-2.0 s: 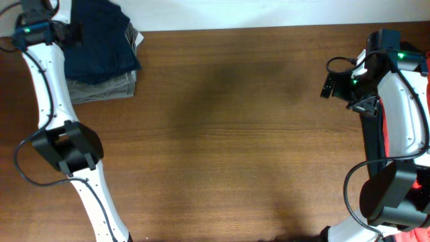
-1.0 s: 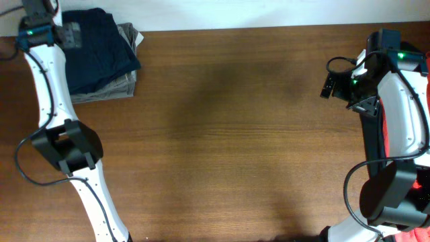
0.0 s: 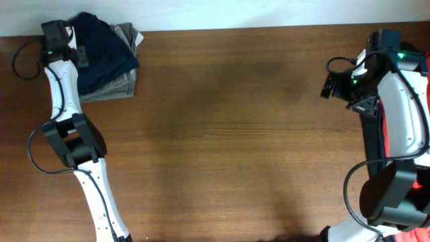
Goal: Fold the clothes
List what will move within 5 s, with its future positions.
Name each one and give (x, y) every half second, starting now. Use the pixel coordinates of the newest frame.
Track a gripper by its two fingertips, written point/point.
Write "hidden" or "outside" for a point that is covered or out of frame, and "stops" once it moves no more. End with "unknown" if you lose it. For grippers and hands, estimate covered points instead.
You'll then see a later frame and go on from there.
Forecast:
robot's left gripper: (74, 59)/(75, 59) (80, 26)/(81, 26) (98, 26)/(98, 26) (116, 40)/(117, 40) (107, 39)/(107, 39) (120, 75)/(120, 75) (109, 59)/(109, 59) (67, 74)/(67, 74) (70, 85)/(70, 85) (49, 40)/(49, 40) (61, 58)/(61, 58)

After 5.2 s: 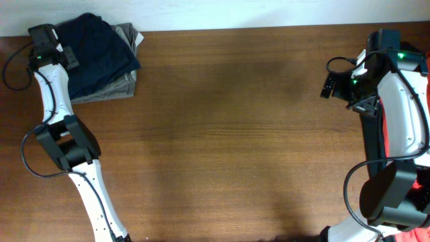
robot's left gripper: (64, 61)/(64, 61) (83, 33)/(83, 33) (100, 42)/(100, 42) (110, 39)/(123, 36) (96, 37)/(128, 28) (121, 47)/(166, 57) (127, 145)/(172, 158) (122, 181)/(165, 186) (115, 164)/(159, 165) (108, 142)/(149, 149) (116, 141)/(156, 155)

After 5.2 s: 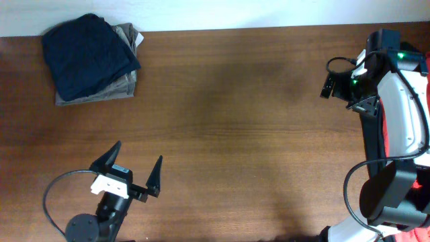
robot's left gripper: (120, 142)/(158, 155) (115, 148)/(152, 154) (114, 152)/(150, 155) stops
robot's right gripper: (322, 95)/(353, 108) (322, 95)/(353, 108) (322, 95)/(353, 108) (322, 95)/(353, 108) (322, 95)/(353, 108) (328, 83)/(367, 93) (332, 123)/(373, 128) (310, 140)/(346, 137) (299, 144)/(334, 139) (303, 147)/(339, 143) (304, 147)/(340, 143)

